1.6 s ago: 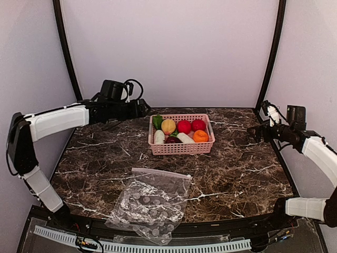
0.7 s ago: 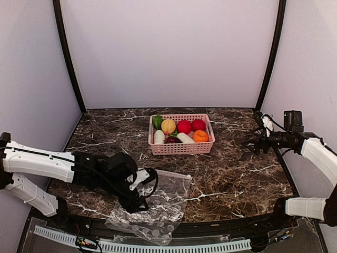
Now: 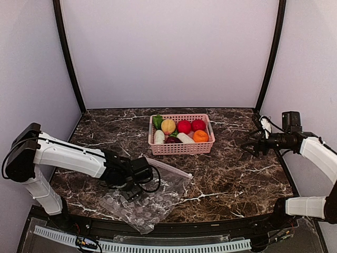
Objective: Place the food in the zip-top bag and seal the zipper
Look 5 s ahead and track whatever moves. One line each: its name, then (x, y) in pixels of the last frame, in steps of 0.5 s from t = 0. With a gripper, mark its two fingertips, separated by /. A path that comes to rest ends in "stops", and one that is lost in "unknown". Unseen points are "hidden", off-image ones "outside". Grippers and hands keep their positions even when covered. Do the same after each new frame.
clear zip-top bag: (146, 192) (146, 192) (146, 192) (146, 192) (146, 192) (148, 186) (145, 155) (136, 152) (131, 157) (132, 158) (129, 160)
robot's left gripper: (125, 180)/(136, 194) (118, 152)/(134, 163) (113, 173)/(126, 178) (113, 177)/(127, 181) (116, 178)/(129, 183) (118, 177)/(131, 181) (123, 148)/(136, 149) (118, 147)/(131, 141) (118, 155)/(128, 148) (124, 153)/(134, 145) (124, 153)/(132, 147)
robot's right gripper: (242, 146)/(249, 135) (223, 146)/(226, 136) (184, 165)/(185, 158) (171, 169)/(174, 163) (172, 173)/(174, 169) (173, 163)/(173, 163) (168, 118)/(168, 117) (146, 158)/(147, 158) (143, 152)/(143, 152) (141, 155)/(141, 155) (138, 155)/(138, 155)

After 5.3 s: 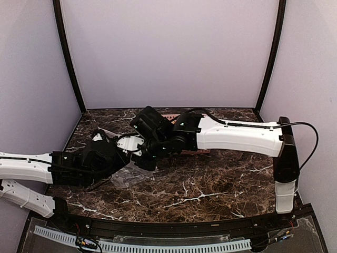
clear zip-top bag: (126, 161) (120, 161) (124, 158) (126, 151) (123, 147) (119, 149) (118, 147) (117, 148) (118, 152) (123, 154) (128, 155)
pink plastic basket: (181, 135) (181, 135) (181, 135) (181, 135) (181, 135) (181, 135) (181, 135) (181, 135) (181, 135) (191, 136) (201, 148)
dark red fruit: hidden hidden (173, 142) (173, 142) (173, 142) (173, 142) hidden (173, 142) (173, 142) (181, 140) (186, 148)
yellow peach: hidden hidden (168, 126) (168, 126) hidden hidden hidden (168, 126) (168, 126) (183, 126) (199, 135)
white radish with green leaves: hidden hidden (158, 132) (158, 132) hidden (158, 132) (158, 132) (158, 132) (158, 132) (171, 129) (186, 135)
white radish with green leaves: hidden hidden (184, 138) (184, 138) (184, 138) (184, 138) (184, 138) (184, 138) (184, 138) (193, 140) (199, 154)
bright red round fruit: hidden hidden (184, 127) (184, 127) hidden (184, 127) (184, 127) (184, 127) (184, 127) (197, 129) (211, 145)
bright red round fruit: hidden hidden hidden (199, 126) hidden hidden (199, 126) hidden (199, 126) (212, 131) (224, 152)
orange fruit: hidden hidden (201, 137) (201, 137) (201, 137) (201, 137) (201, 137) (201, 137) (201, 137) (209, 142) (212, 162)
robot's left gripper: (124, 155)/(130, 150) (119, 153)/(120, 152) (126, 147)/(126, 147) (125, 147)/(125, 147) (120, 143)/(123, 142) (107, 138)/(107, 138) (112, 143)/(112, 143) (109, 147)/(109, 147) (111, 153)/(111, 153) (115, 155)/(115, 155) (123, 158)/(123, 158)
robot's right gripper: (133, 160)/(134, 159) (132, 170)/(135, 156) (124, 143)/(129, 130) (137, 134)/(137, 134) (130, 138)/(130, 138) (142, 130)/(142, 130) (144, 143)/(147, 130) (190, 137)/(191, 128) (197, 147)/(198, 140) (204, 154)/(205, 153) (206, 175)/(207, 171)

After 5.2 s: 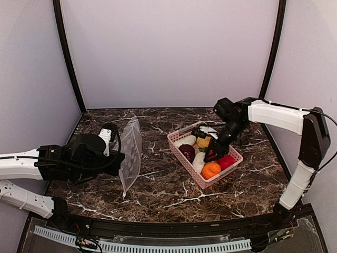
clear zip-top bag: (129, 155) (133, 157) (138, 157) (148, 154) (161, 154) (160, 148) (152, 138) (147, 135) (144, 137) stops
pink plastic basket: (204, 155) (204, 155) (207, 155) (213, 157) (214, 160) stops
dark red fruit: (187, 153) (187, 153) (190, 152) (194, 153) (195, 156) stops
yellow peach: (204, 140) (204, 140) (208, 141) (215, 143) (217, 146) stops
white radish with green leaves: (190, 138) (190, 138) (194, 138) (201, 138) (203, 142) stops
white radish with green leaves: (199, 161) (199, 161) (201, 161) (206, 162) (207, 166) stops
bright red round fruit: (215, 152) (215, 152) (218, 153) (224, 156) (225, 160) stops
bright red round fruit: (226, 162) (226, 162) (229, 163) (232, 167) (233, 172) stops
orange fruit: (211, 171) (211, 171) (213, 171) (215, 173) (216, 178) stops
robot's left gripper: (124, 156)/(124, 156) (129, 157)/(129, 157) (133, 160)/(133, 160) (153, 146)/(153, 146) (168, 146)/(168, 146) (162, 145)/(162, 145) (154, 134)/(154, 134) (146, 127)/(146, 127) (145, 134)/(146, 134) stops
robot's right gripper: (206, 161)/(207, 157) (219, 133)/(223, 131) (222, 135)/(222, 135) (230, 145)/(233, 144) (233, 129)/(238, 126) (227, 98)/(238, 91) (226, 113)/(235, 104) (218, 112)/(230, 99) (203, 140)/(206, 129) (198, 160)/(199, 144) (197, 165)/(198, 146)

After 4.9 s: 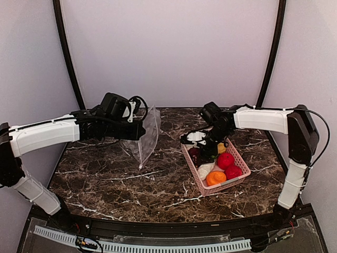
clear zip-top bag: (144, 135) (144, 135) (143, 135) (146, 133) (156, 134) (160, 136) (158, 141) (154, 143) (153, 143) (155, 141) (159, 137)
dark red fruit: (195, 157) (195, 157) (197, 151) (194, 133) (177, 122) (169, 120) (171, 121) (172, 128) (172, 137) (172, 141) (166, 145)
robot's left gripper: (144, 131)/(144, 131) (144, 131)/(144, 131) (143, 131)/(143, 131) (150, 127)/(150, 127) (161, 125)/(161, 125) (166, 124)/(166, 124) (165, 127)/(165, 127) (165, 127)/(165, 127) (164, 127)/(164, 127) stops
robot's right gripper: (198, 164)/(198, 146) (196, 167)/(196, 150) (197, 159)/(199, 143) (195, 141)/(197, 123) (178, 121)/(176, 109) (171, 126)/(169, 119) (170, 127)/(174, 119) (172, 133)/(179, 121) (170, 143)/(177, 123) (178, 127)/(186, 115) (180, 122)/(181, 122)

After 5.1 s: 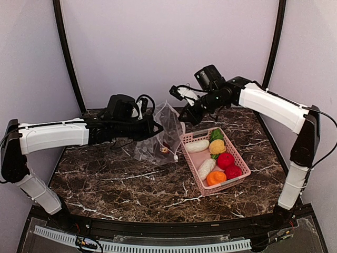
clear zip-top bag: (160, 137) (161, 123) (152, 120) (157, 128) (156, 131) (155, 127) (154, 126) (154, 126) (154, 126) (155, 126) (157, 129)
dark red fruit: (165, 146) (157, 139) (151, 133) (154, 139) (153, 138) (153, 137) (153, 137) (153, 137) (153, 137) (153, 137) (155, 140)
yellow peach: (217, 147) (217, 147) (217, 147) (217, 147) (217, 147) (217, 147) (217, 147) (217, 147) (217, 147) (213, 140) (191, 116)
robot's left gripper: (162, 129)/(162, 129) (152, 116)/(152, 116) (145, 110)/(145, 110) (150, 120)/(150, 120) (151, 126)/(151, 126) (152, 123)/(152, 123) (151, 122)/(151, 122) (151, 122)/(151, 122) (151, 122)/(151, 122) (151, 122)/(151, 122) (153, 126)/(153, 126)
robot's right gripper: (180, 119)/(180, 119) (178, 114)/(179, 114) (175, 107)/(178, 102) (211, 119)/(215, 109) (220, 149)/(224, 140) (220, 146)/(224, 136) (218, 145)/(221, 133) (217, 150)/(220, 138) (216, 151)/(219, 139) (214, 144)/(217, 133) (194, 122)/(196, 110)

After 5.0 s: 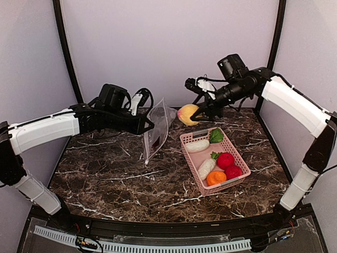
clear zip-top bag: (157, 129) (156, 134) (153, 135) (147, 137) (146, 138) (146, 136) (148, 133) (147, 130) (148, 125) (143, 127) (143, 129)
dark red fruit: (155, 140) (154, 141) (148, 141) (136, 145) (136, 146) (135, 147) (135, 147) (137, 145) (140, 145) (132, 150) (130, 152)
yellow peach: (189, 114) (156, 126) (161, 134) (159, 128) (157, 128) (155, 131) (149, 136) (141, 146) (144, 144) (137, 149) (136, 151)
robot's left gripper: (153, 126)/(153, 126) (154, 128)/(154, 129) (152, 122)/(152, 122) (152, 122)/(152, 122) (151, 123)/(151, 123) (148, 121)/(148, 121) (147, 120)/(147, 120) (147, 121)/(147, 121) (143, 118)/(143, 118) (135, 107)/(135, 107) (140, 115)/(140, 115)
robot's right gripper: (192, 119)/(193, 107) (161, 128)/(159, 117) (163, 137)/(163, 126) (157, 134)/(161, 120) (153, 134)/(159, 114) (158, 132)/(163, 112) (168, 122)/(174, 110) (167, 126)/(167, 125) (166, 111)/(166, 110) (167, 113)/(169, 110) (193, 134)/(196, 121)

